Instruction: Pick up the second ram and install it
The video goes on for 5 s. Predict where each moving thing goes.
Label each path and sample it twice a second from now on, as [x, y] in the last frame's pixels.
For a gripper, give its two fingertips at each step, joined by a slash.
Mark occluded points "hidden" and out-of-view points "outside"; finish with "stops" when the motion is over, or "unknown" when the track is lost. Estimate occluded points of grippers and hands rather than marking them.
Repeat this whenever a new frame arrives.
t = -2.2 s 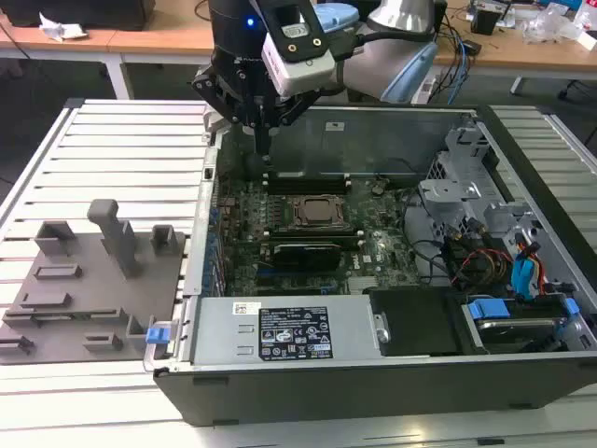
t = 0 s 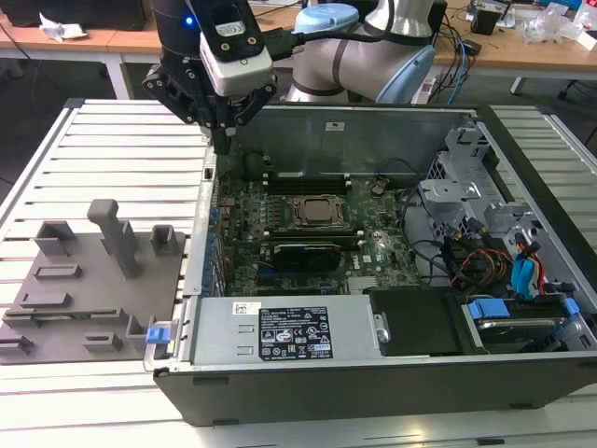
gripper: [201, 179]/[200, 179] [192, 180]/[192, 180] [186, 180]/[185, 180] [177, 181]/[176, 181] [169, 181]/[169, 181] [159, 182]/[159, 182] [152, 183]/[152, 183] [146, 183]/[145, 183] [135, 184]/[134, 184] [126, 185]/[125, 185] [118, 186]/[118, 186]

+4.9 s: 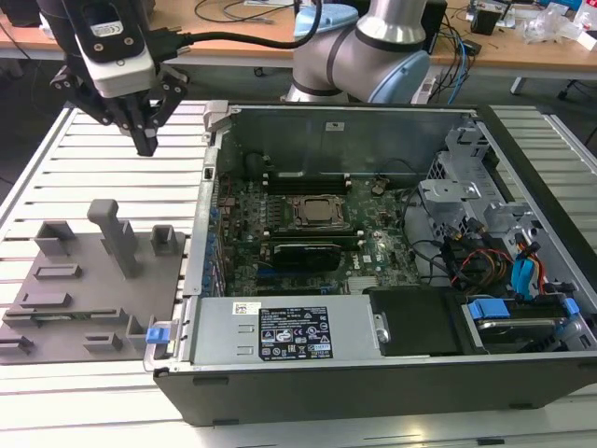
gripper: [119, 186]/[119, 186] [113, 186]/[112, 186] [102, 187]/[101, 187] [89, 188]/[88, 188] [83, 189]/[82, 189] [71, 190]/[70, 190] [61, 191]/[61, 191] [50, 192]/[49, 192] [37, 193]/[37, 193] [30, 193]/[29, 193] [21, 194]/[20, 194]

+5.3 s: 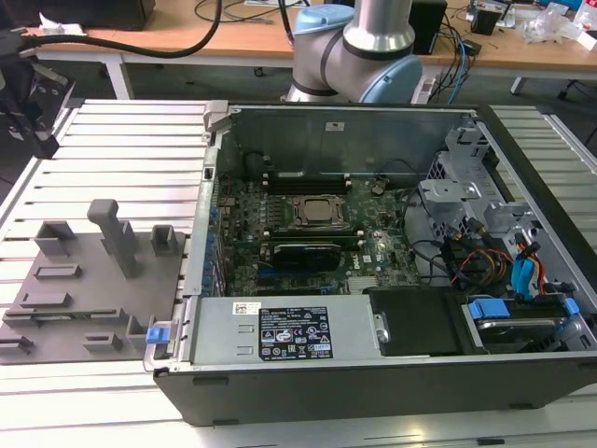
gripper: [14, 195]/[13, 195] [3, 201]/[2, 201] outside outside outside outside stops

